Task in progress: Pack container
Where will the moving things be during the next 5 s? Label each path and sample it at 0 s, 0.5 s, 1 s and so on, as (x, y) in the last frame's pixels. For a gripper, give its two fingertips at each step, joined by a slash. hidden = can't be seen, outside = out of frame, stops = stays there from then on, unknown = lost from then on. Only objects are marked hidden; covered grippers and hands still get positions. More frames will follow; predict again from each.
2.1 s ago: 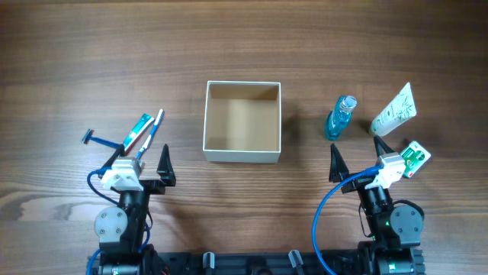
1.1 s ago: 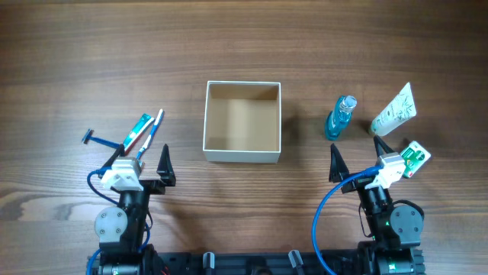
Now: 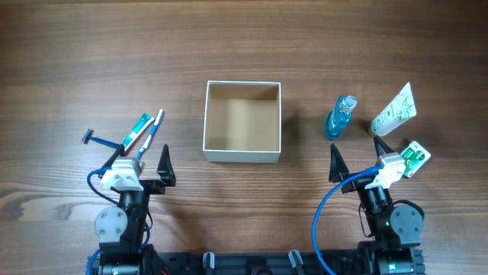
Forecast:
blue mouthwash bottle: (339, 118) (339, 118) (339, 118) (339, 118) (339, 118) (340, 118) (339, 118) (319, 102) (283, 90) (236, 102) (226, 101)
robot's right gripper: (334, 144)/(373, 137) (334, 144)/(373, 137) (333, 144)/(369, 138) (338, 119)/(377, 118) (339, 96)/(377, 105) (336, 105)/(366, 114) (337, 108)/(350, 110) (338, 110)/(350, 113) (273, 82)/(289, 82) (227, 90)/(241, 90) (222, 90)/(235, 90)

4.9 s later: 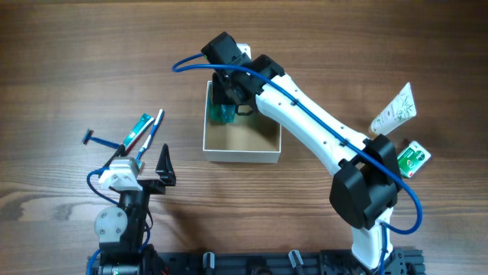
white lotion tube: (394, 112) (394, 112) (394, 112) (394, 112) (394, 112) (392, 113) (360, 99) (298, 85) (266, 85) stops
robot's right gripper: (223, 90)/(236, 91) (212, 87)/(240, 88) (230, 74)/(271, 75) (401, 74)/(450, 89) (378, 103)/(416, 111) (394, 104)/(398, 105) (381, 96)/(386, 97) (283, 79)/(288, 79) (266, 81)/(270, 81) (265, 75)/(271, 75) (259, 77)/(281, 76)

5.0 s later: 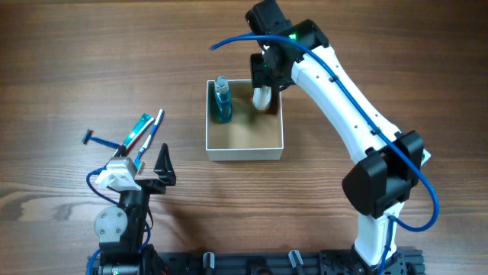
green soap pack: (411, 159) (411, 159) (411, 159) (411, 159) (411, 159) (411, 159) (411, 159) (388, 139) (359, 113) (342, 98) hidden
robot's right gripper: (259, 77)/(281, 76) (363, 38)/(405, 65) (382, 124)/(413, 156) (420, 142)/(437, 178) (400, 138)/(424, 166) (396, 145)/(421, 171) (402, 150)/(420, 168) (404, 152)/(417, 165) (406, 100)/(421, 113) (276, 115)/(290, 99) (250, 132)/(258, 113)

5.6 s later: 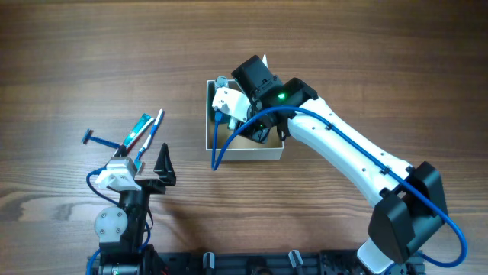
blue razor: (101, 141) (101, 141) (101, 141) (101, 141) (101, 141) (101, 141) (101, 141) (102, 142) (99, 103) hidden hidden
robot's left gripper: (125, 147)/(163, 145) (125, 147)/(163, 145) (126, 148)/(164, 143) (82, 117)/(114, 89) (92, 158)/(103, 122) (101, 162)/(111, 129) (104, 160)/(112, 132) (108, 148)/(109, 145) (97, 128)/(97, 127) (205, 73)/(206, 74) (248, 108)/(249, 109)
robot's right gripper: (242, 132)/(249, 113) (235, 143)/(246, 115) (338, 73)/(379, 79) (334, 88)/(370, 97) (333, 91)/(370, 100) (333, 92)/(370, 101) (333, 92)/(370, 102) (333, 92)/(370, 102) (333, 93)/(370, 102) (333, 92)/(370, 101) (377, 90)/(412, 112)

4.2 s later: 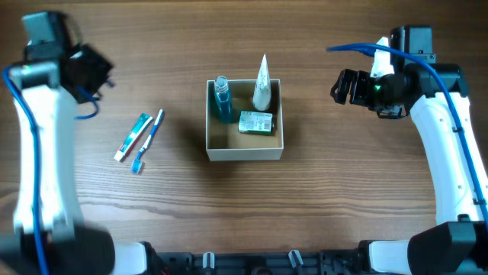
blue razor: (98, 77) hidden hidden (245, 146) stops
teal and red toothpaste tube: (133, 137) (133, 137) (133, 137) (133, 137) (133, 137) (133, 137) (134, 137) (135, 136) (134, 135) (157, 107) (224, 123)
robot's left gripper: (102, 74)/(103, 73) (246, 94)/(247, 95) (245, 119)/(245, 120) (233, 112)/(246, 133) (112, 96)/(144, 99) (128, 135)/(152, 135) (122, 133)/(146, 133) (130, 137)/(142, 137) (136, 137)/(136, 137) (150, 95)/(151, 95) (242, 120)/(242, 121)
robot's right gripper: (333, 92)/(370, 102) (339, 91)/(377, 102) (379, 90)/(413, 113) stops

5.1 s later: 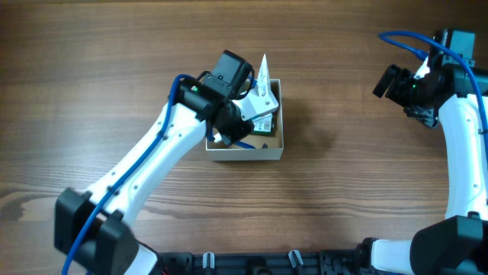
blue razor: (244, 144) (254, 135) (258, 131) stops
teal and red toothpaste tube: (239, 128) (247, 141) (250, 146) stops
blue and white toothbrush: hidden (150, 143) (150, 143) (150, 143) (149, 140) (141, 125) (186, 130) (231, 136) (249, 138) stops
robot's left gripper: (242, 123)/(244, 127) (204, 104)/(221, 123) (128, 133)/(152, 131) (142, 145)/(158, 143) (149, 146)/(152, 145) (142, 121)/(143, 121) (238, 114)/(239, 115) (246, 110)/(252, 130) (194, 79)/(227, 104) (130, 67)/(173, 69) (104, 89)/(156, 93)
robot's right gripper: (378, 89)/(413, 111) (378, 89)/(413, 111) (378, 89)/(413, 111) (378, 89)/(413, 111) (378, 89)/(413, 111) (378, 89)/(414, 110) (378, 89)/(414, 110) (378, 89)/(414, 110) (358, 84)/(397, 99) (336, 62)/(377, 64) (363, 72)/(413, 75)

